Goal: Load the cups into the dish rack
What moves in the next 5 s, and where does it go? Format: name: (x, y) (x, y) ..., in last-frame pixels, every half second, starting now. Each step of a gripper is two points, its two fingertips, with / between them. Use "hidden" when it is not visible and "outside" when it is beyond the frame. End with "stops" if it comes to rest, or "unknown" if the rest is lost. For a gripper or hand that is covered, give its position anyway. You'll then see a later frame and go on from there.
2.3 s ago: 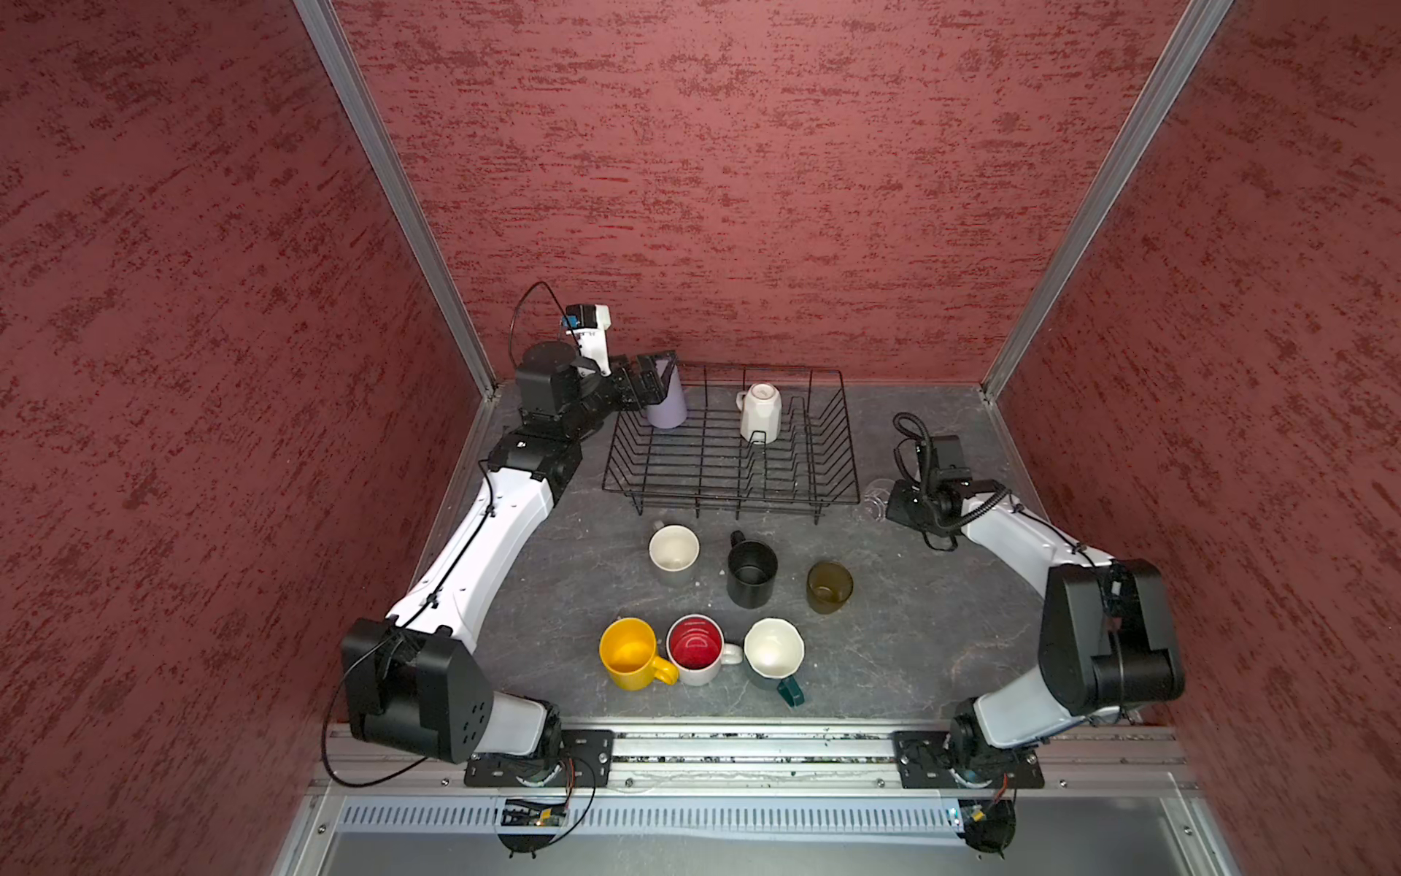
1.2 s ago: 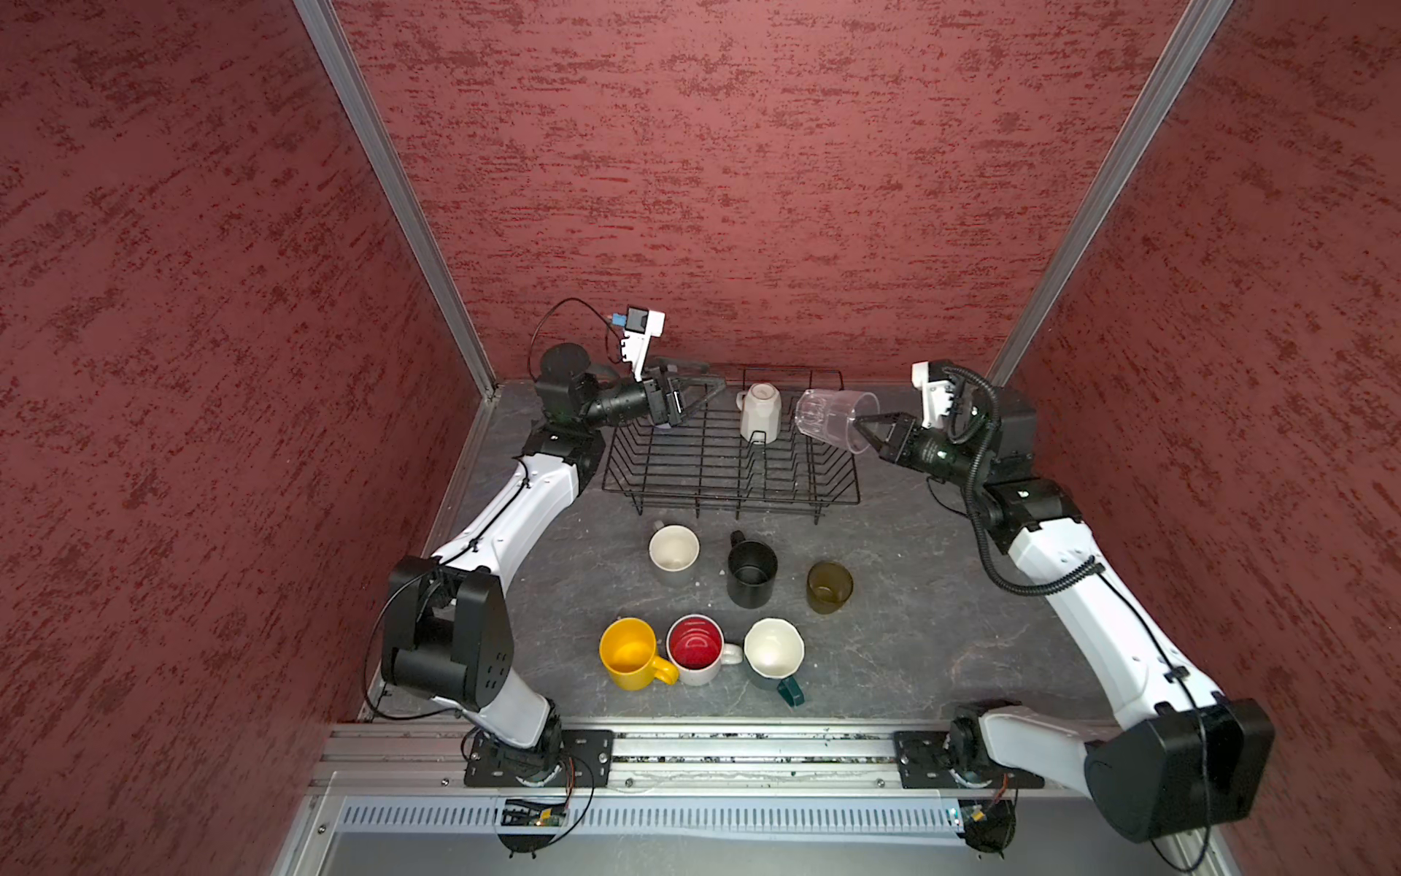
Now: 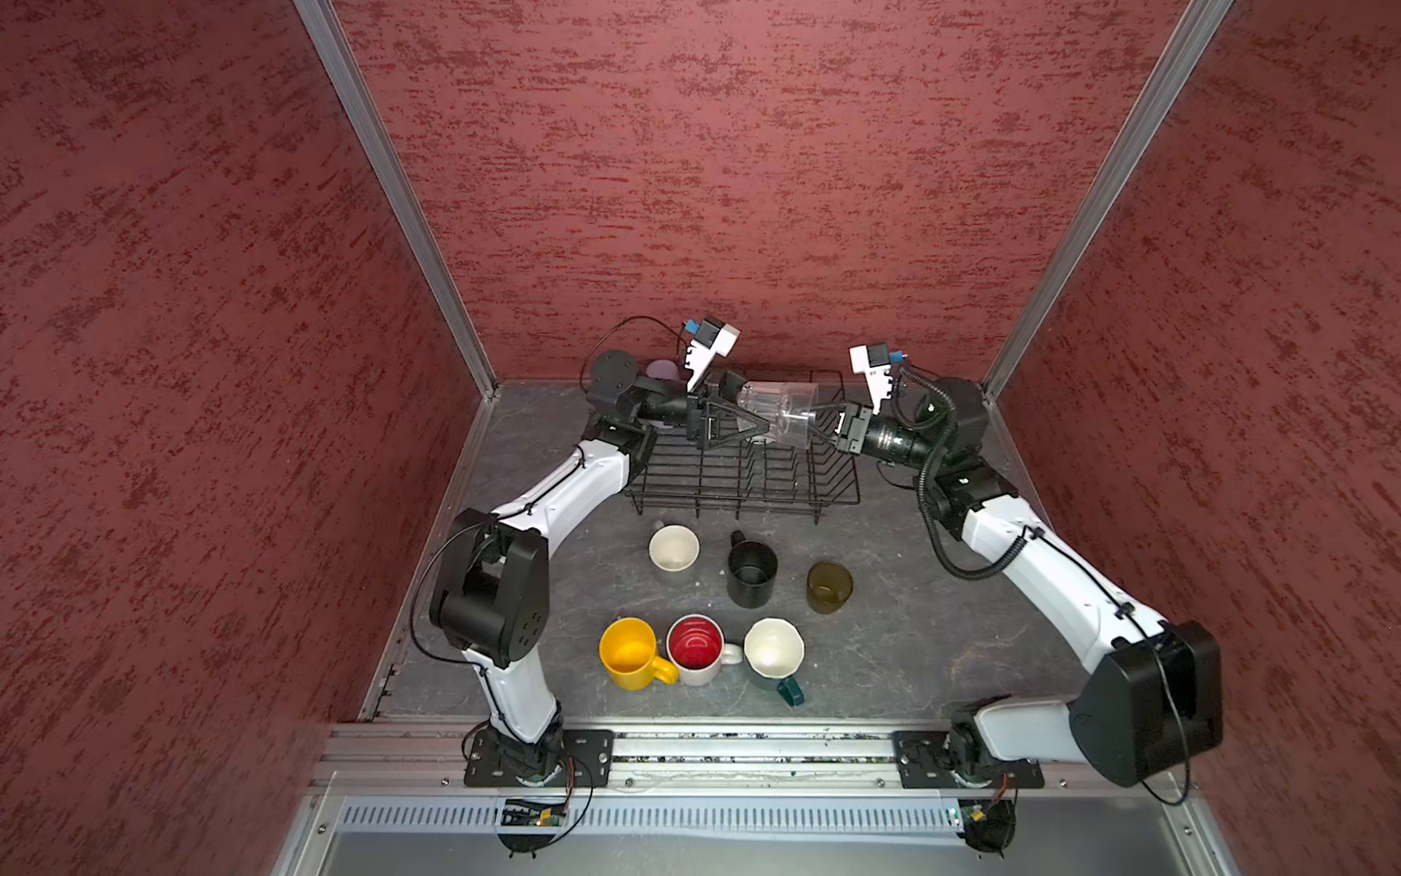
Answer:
clear plastic cup: (779, 414) (774, 414) (773, 412) (773, 410) (773, 411) (775, 412) (779, 404) (784, 386) (785, 379) (767, 406) (749, 431)
robot's left gripper: (777, 401)/(768, 427) (789, 402)/(778, 428) (792, 401)/(782, 422) (793, 396)/(782, 416) (793, 396)/(782, 418) (795, 401)/(784, 420) (801, 396)/(790, 413) (794, 372)/(797, 379) (779, 375)/(802, 372) (754, 402)/(785, 399) (738, 427)/(772, 426)
robot's right gripper: (791, 412)/(791, 412) (785, 410)/(785, 411) (781, 411)/(781, 411) (782, 405)/(782, 406) (782, 406)/(782, 406) (781, 410)/(781, 411) (792, 400)/(798, 404) (856, 404)/(881, 421) (871, 411)/(905, 431) (870, 423)/(907, 441) (866, 429)/(903, 448)

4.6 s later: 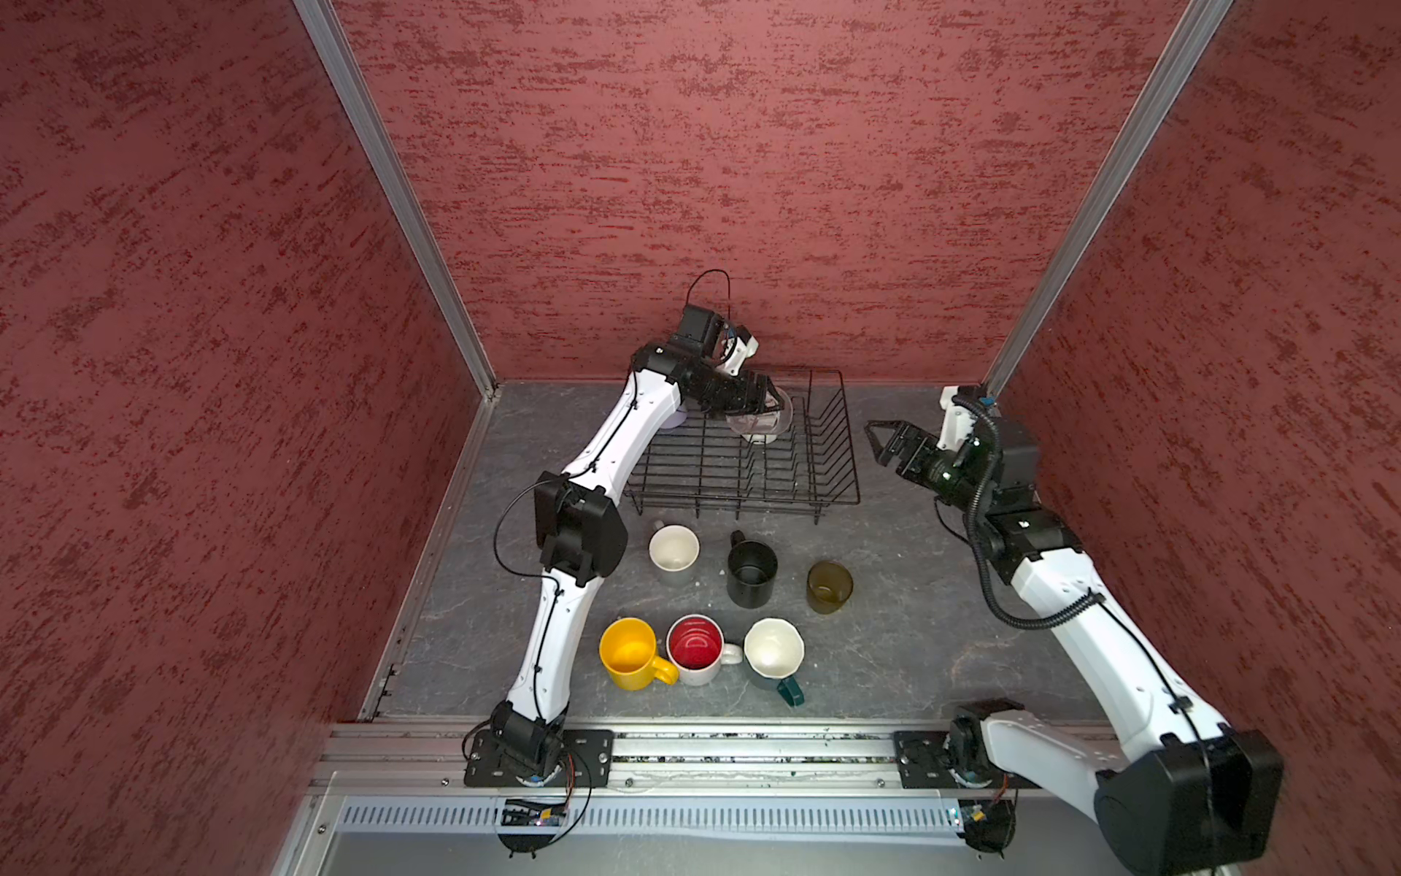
clear plastic cup: (762, 414) (748, 436) (746, 457) (744, 463) (743, 469) (754, 469) stops
robot's left gripper: (750, 409)/(782, 406) (737, 430)/(771, 429) (742, 450)/(776, 451) (737, 464)/(771, 465) (737, 466)/(771, 467) (744, 463)/(783, 467) (741, 451)/(786, 457) (737, 394)/(784, 405) (706, 363)/(755, 374) (672, 370)/(718, 371) (665, 371)/(708, 370)
robot's right gripper: (869, 425)/(906, 443) (865, 431)/(902, 450) (865, 432)/(901, 450) (860, 434)/(897, 453) (860, 434)/(896, 453) (859, 433)/(894, 452) (858, 441)/(893, 458) (855, 490)/(887, 498) (851, 569)/(879, 573) (831, 584)/(854, 586) (837, 587)/(843, 588)

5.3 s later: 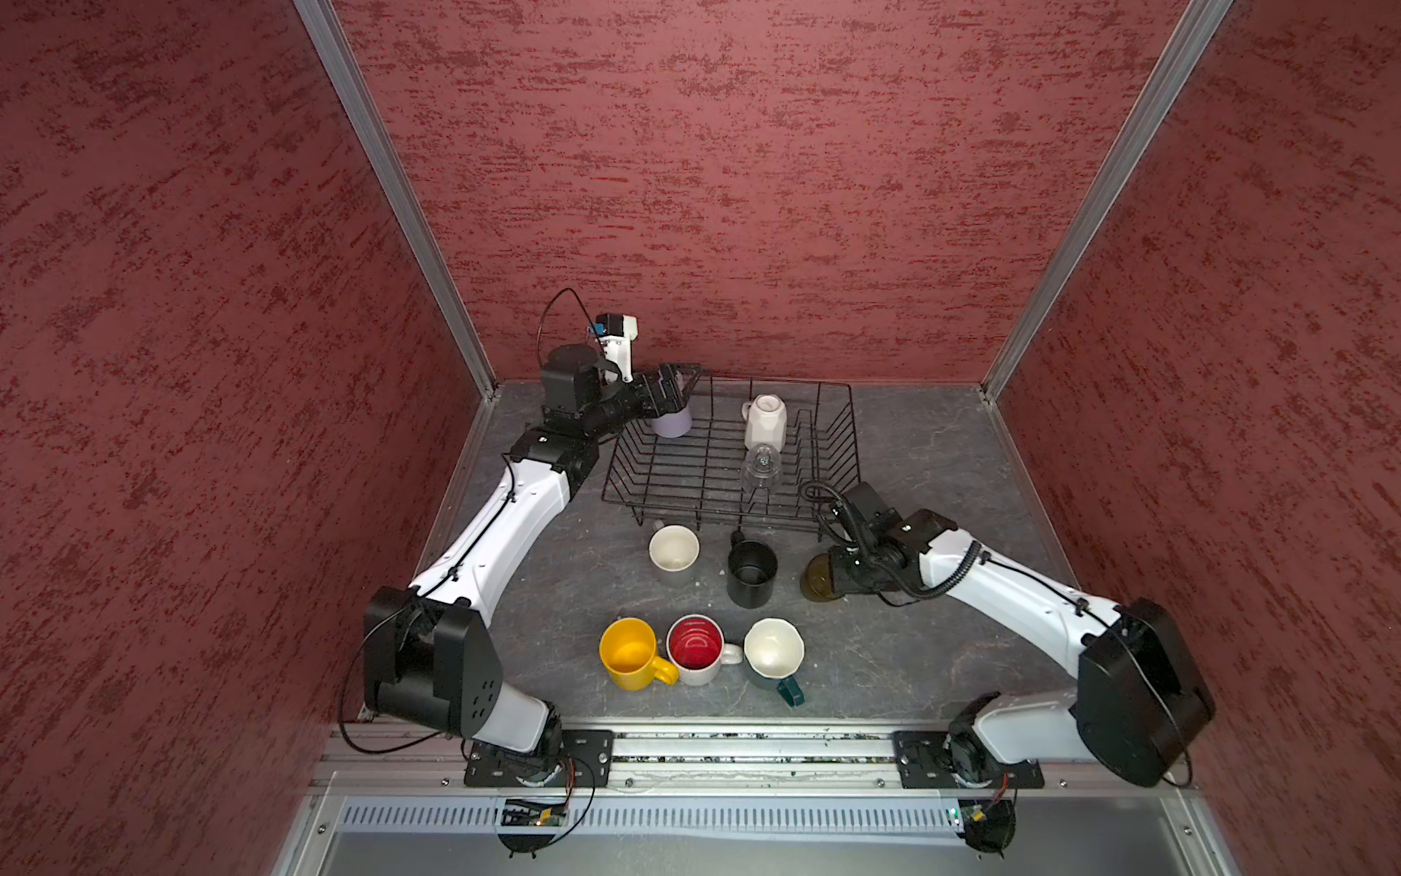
amber glass: (823, 576) (824, 522) (781, 438) (759, 414) (746, 416) (740, 416) (735, 416) stops
robot's left gripper: (659, 373)/(699, 369) (661, 380)/(692, 376) (684, 382)/(701, 397) (706, 395)/(715, 417) (728, 397)/(733, 423) (743, 407)/(744, 432) (744, 407)/(743, 434) (746, 409)/(744, 437) (743, 405)/(745, 431) stops
robot's right gripper: (841, 582)/(843, 582) (842, 531)/(844, 531) (792, 432)/(793, 432) (768, 411)/(768, 412) (753, 418)/(753, 418) (746, 418)/(746, 418) stops

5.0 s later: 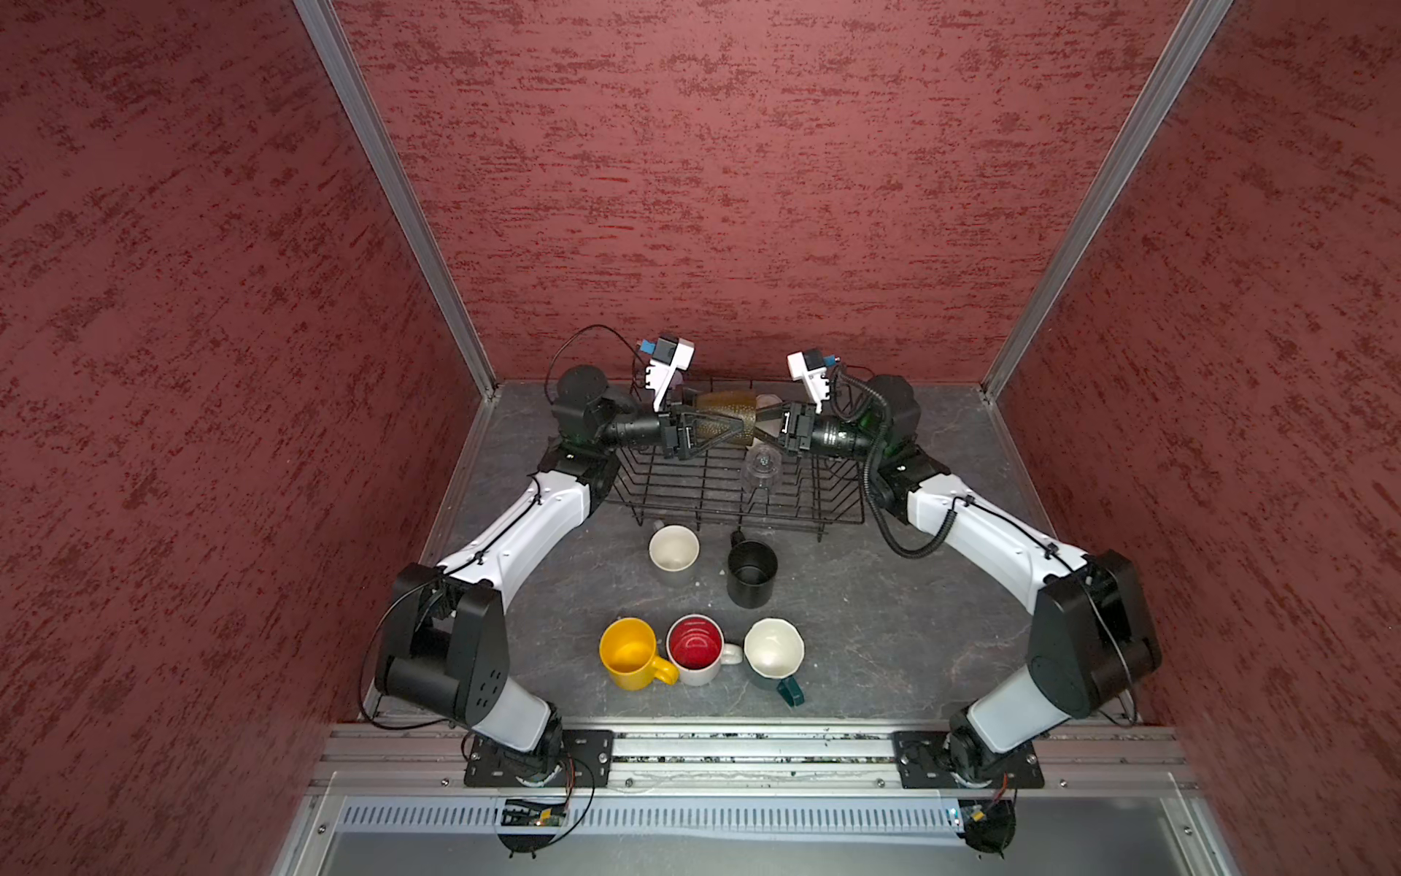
amber glass: (725, 418) (742, 438) (759, 457) (772, 475) (768, 485) (768, 488) (765, 491) (762, 499) stops
robot's left gripper: (738, 407)/(741, 424) (744, 396)/(758, 410) (754, 434)/(779, 445) (757, 471)/(784, 484) (754, 481)/(783, 495) (754, 482)/(783, 498) (752, 483)/(780, 499) (750, 489)/(779, 505) stops
robot's right gripper: (741, 415)/(744, 420) (802, 397)/(828, 412) (841, 410)/(881, 426) (845, 414)/(886, 432) (849, 422)/(890, 440) (853, 425)/(893, 443) (853, 425)/(894, 443) (853, 425)/(893, 443) (855, 427)/(894, 445) (856, 429)/(896, 447) (856, 439)/(893, 454)

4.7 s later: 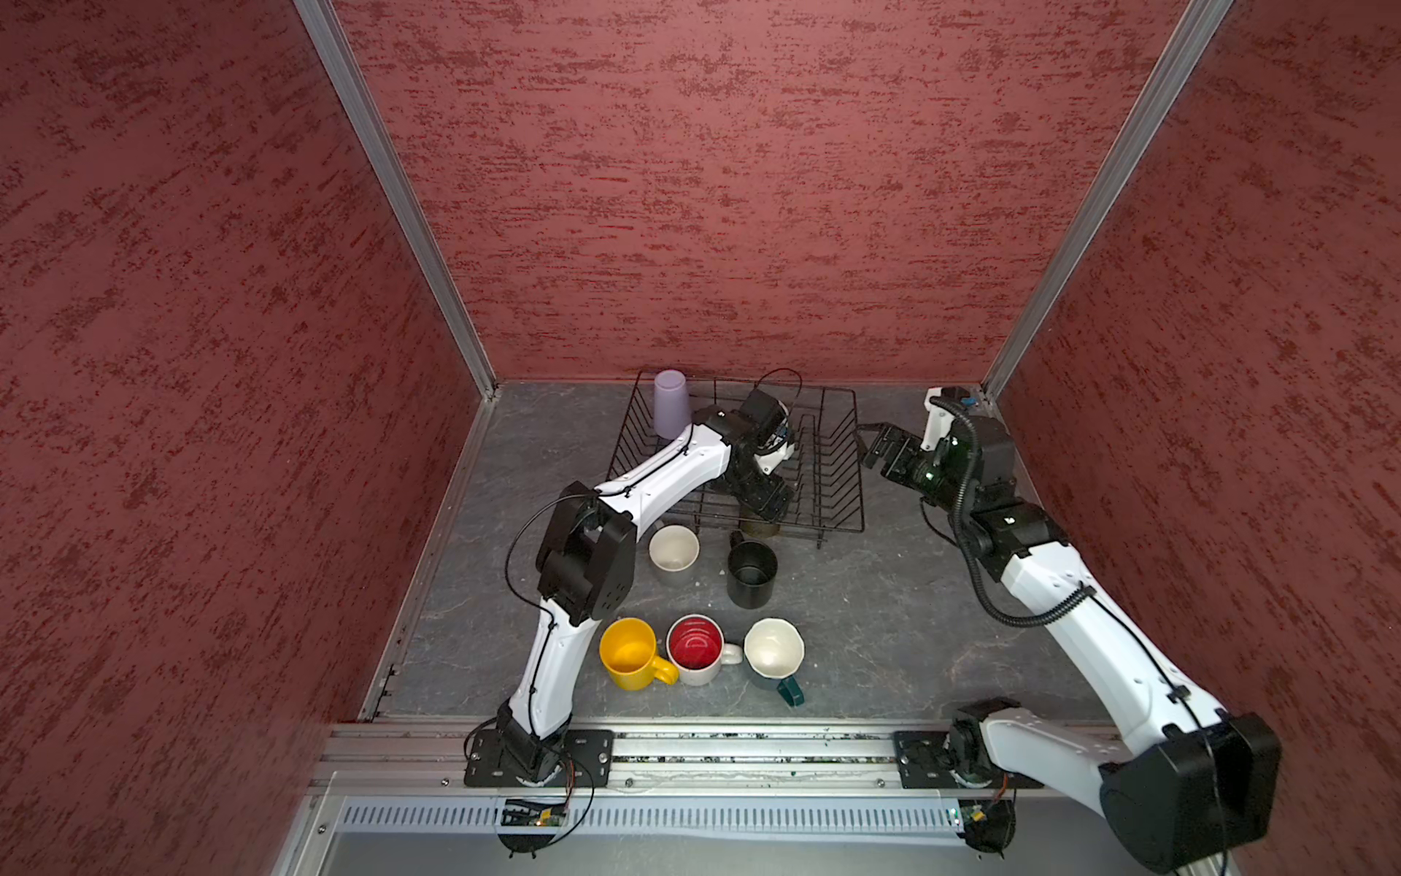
teal mug with white interior: (775, 655) (775, 655) (775, 655) (775, 655) (775, 655) (783, 661) (807, 616) (835, 507) (804, 438) (776, 409) (762, 405)
robot's left gripper: (744, 495)/(783, 518) (738, 450)/(784, 473) (688, 398)/(739, 410) (663, 397)/(710, 398) (651, 402)/(696, 399) (644, 402)/(687, 396) (642, 401)/(681, 393) (652, 394)/(686, 390) (665, 386)/(688, 393) (685, 386)/(695, 404) (710, 402)/(712, 430)
robot's right gripper: (857, 428)/(897, 447) (840, 477)/(876, 487) (805, 582)/(839, 580) (782, 649)/(812, 644) (780, 663)/(803, 661) (798, 659)/(802, 659) (829, 636)/(834, 636) (854, 506)/(858, 506) (819, 420)/(821, 421) (785, 407)/(786, 407) (769, 402)/(770, 402)

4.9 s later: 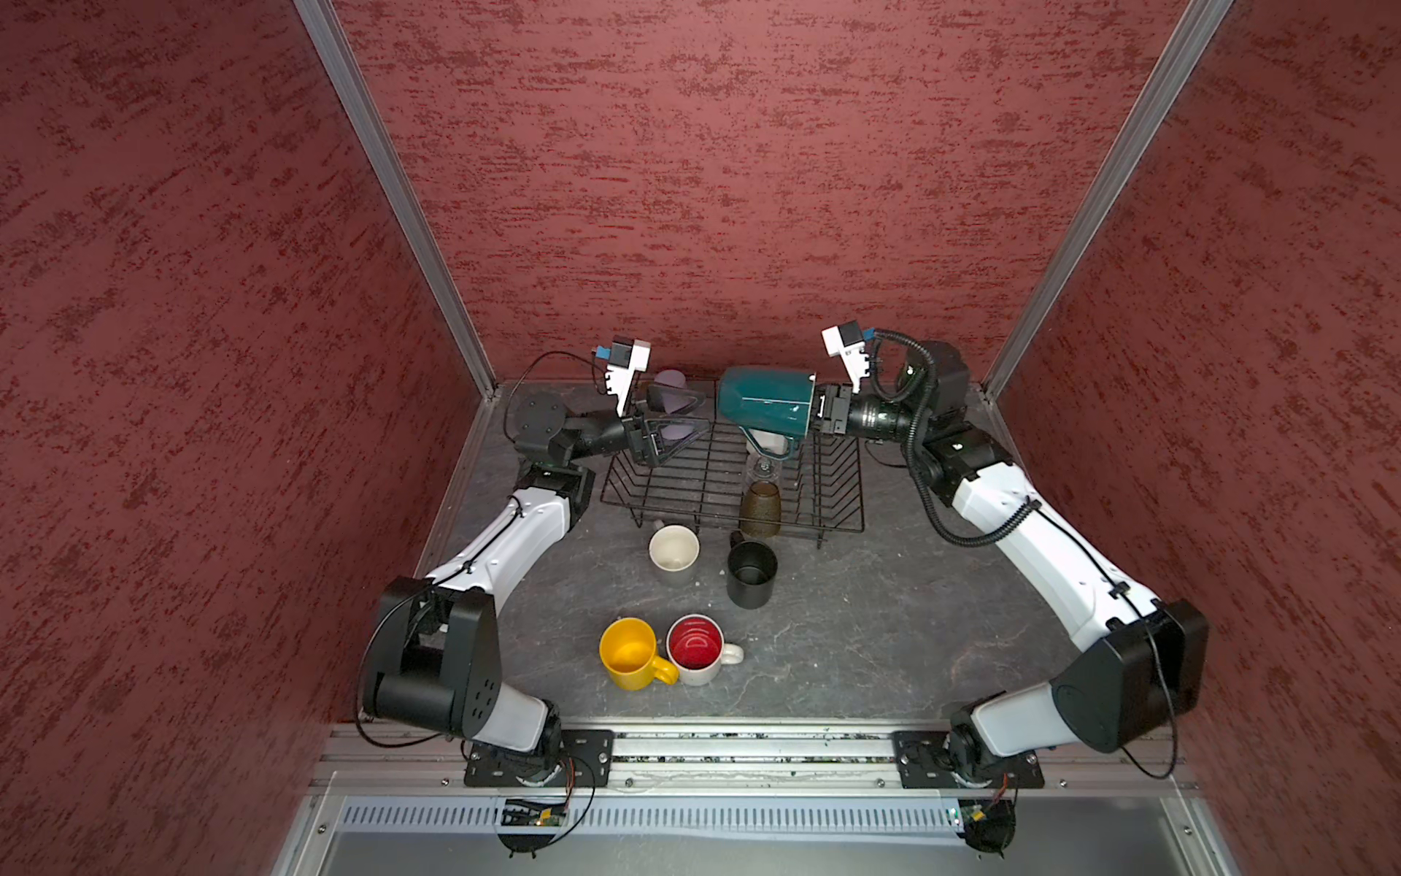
teal mug with white interior: (766, 403) (751, 412) (733, 420) stops
robot's left gripper: (705, 398)/(708, 425) (718, 404)/(719, 436) (726, 407)/(724, 440) (733, 411)/(730, 445) (734, 413)/(729, 448) (735, 416)/(730, 444) stops
robot's right gripper: (774, 401)/(775, 401) (754, 409)/(755, 410) (736, 418)/(736, 419) (724, 424)/(724, 425) (723, 426)/(723, 426) (723, 429)/(724, 429) (725, 425)/(726, 426) stops

